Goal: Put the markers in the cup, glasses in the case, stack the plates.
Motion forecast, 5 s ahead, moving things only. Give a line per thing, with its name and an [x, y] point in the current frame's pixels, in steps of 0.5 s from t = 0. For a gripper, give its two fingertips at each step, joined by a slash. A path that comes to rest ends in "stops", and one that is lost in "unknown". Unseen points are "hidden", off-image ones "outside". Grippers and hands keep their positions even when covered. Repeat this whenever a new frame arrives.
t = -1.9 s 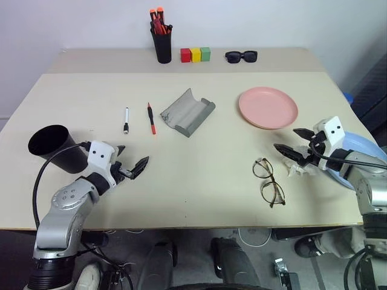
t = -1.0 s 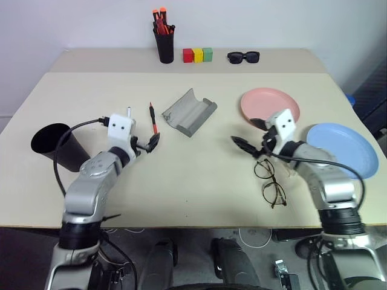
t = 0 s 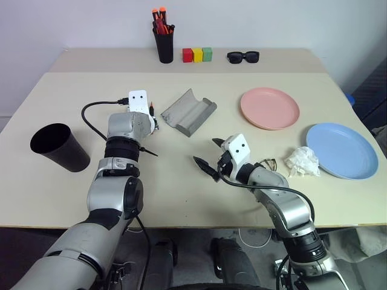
red and black marker: [152, 118] hidden [18, 59] [12, 77] [11, 104] [18, 116] hidden [51, 156] stops
white marker with black cap: [128, 120] hidden [128, 120] [128, 120] [128, 120] [128, 120] [128, 120] [128, 120] hidden hidden [48, 59]
left gripper: [148, 122]/[154, 123] [135, 101]/[140, 101] [59, 88]/[66, 86] [24, 100]/[31, 98] [23, 124]/[31, 122] [29, 136]/[36, 133] [18, 137]/[37, 128] [80, 120]/[110, 116] [113, 122]/[129, 120] [118, 118]/[125, 118] [66, 82]/[72, 80]
right gripper: [193, 156]/[212, 139] [190, 152]/[209, 134] [176, 145]/[194, 125] [163, 153]/[177, 129] [159, 160]/[171, 134] [158, 160]/[171, 135] [158, 160]/[171, 135] [163, 151]/[177, 129] [166, 147]/[181, 127] [168, 147]/[184, 128] [163, 159]/[175, 135]

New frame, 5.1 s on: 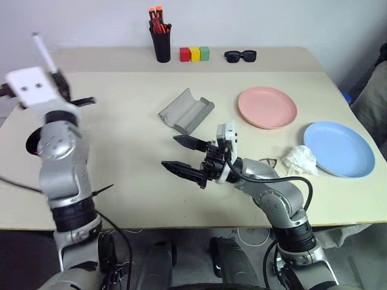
white marker with black cap: [48, 59] [6, 95] [7, 109] [22, 113] [40, 117] [58, 120] [58, 120] [58, 120] [62, 130] [67, 143] [67, 143]
left gripper: [53, 73]/[59, 71] [5, 95]/[11, 91] [6, 108]/[12, 104] [17, 114]/[23, 111] [30, 121]/[35, 118] [42, 128]/[48, 124] [23, 126]/[49, 115] [25, 131]/[51, 120] [71, 120]/[98, 115] [132, 104]/[160, 107] [167, 123]/[186, 128]
right gripper: [161, 163]/[173, 137] [158, 172]/[167, 146] [158, 171]/[167, 146] [158, 171]/[167, 145] [158, 170]/[168, 145] [158, 170]/[169, 145] [158, 170]/[169, 145] [158, 170]/[169, 145] [162, 164]/[174, 141] [166, 157]/[180, 136] [196, 154]/[214, 135]

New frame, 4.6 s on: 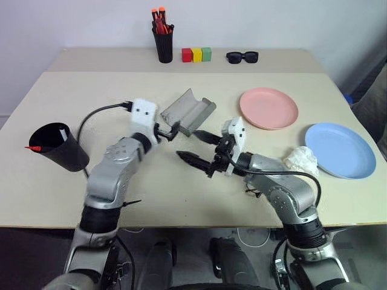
gray glasses case: [189, 113] [193, 118] [198, 123] [197, 139] [196, 148] stops
round tortoiseshell eyeglasses: [262, 178] [262, 178] [262, 178] [262, 178] [262, 178] [262, 178] [262, 178] [260, 175] [248, 161] [209, 132] [201, 147]
left gripper: [154, 116]/[180, 121] [171, 125]/[188, 129] [188, 134]/[196, 137] [194, 148]/[197, 153] [195, 145]/[200, 158] [200, 176]/[206, 193] [204, 179]/[210, 196] [201, 178]/[207, 194] [190, 174]/[198, 189] [169, 171]/[178, 183] [162, 171]/[171, 183]
right gripper: [176, 152]/[192, 132] [201, 155]/[220, 135] [226, 159]/[247, 139] [246, 162]/[268, 142] [262, 167]/[283, 147] [265, 177]/[285, 168] [258, 172]/[260, 171] [259, 173]/[261, 171] [248, 164]/[249, 162] [211, 137]/[212, 135] [205, 148]/[205, 143]

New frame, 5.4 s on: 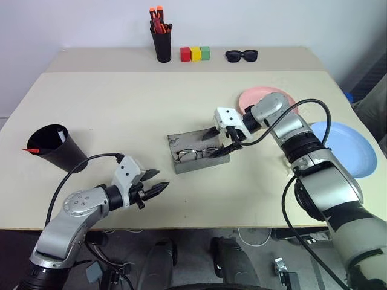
gray glasses case: [198, 150] [201, 150] [198, 150] [198, 162] [197, 169] stops
round tortoiseshell eyeglasses: [198, 154] [201, 154] [199, 154] [200, 162] hidden hidden hidden hidden hidden hidden hidden
pink plate: [268, 108] [268, 108] [268, 108] [268, 108] [269, 107] [271, 104] [273, 99] [341, 125] [341, 144] stops
crumpled white tissue: [301, 161] hidden [301, 161] [301, 161] [301, 161] [301, 161] [301, 161] [301, 161] [301, 161] [301, 161] [308, 154]
left gripper: [160, 171]/[169, 182] [162, 105]/[165, 106] [191, 120]/[193, 123] [194, 140]/[196, 142] [192, 156]/[194, 158] [195, 159]/[197, 161] [199, 159]/[201, 162] [230, 158]/[232, 161] [230, 167]/[232, 169] stops
right gripper: [210, 156]/[201, 140] [209, 147]/[214, 128] [234, 159]/[247, 143] [239, 154]/[253, 139] [247, 146]/[259, 133] [260, 133]/[265, 126] [271, 123]/[272, 120] [333, 149]/[334, 144] [331, 153]/[339, 140] [302, 166]/[319, 147] [308, 158]/[316, 150]

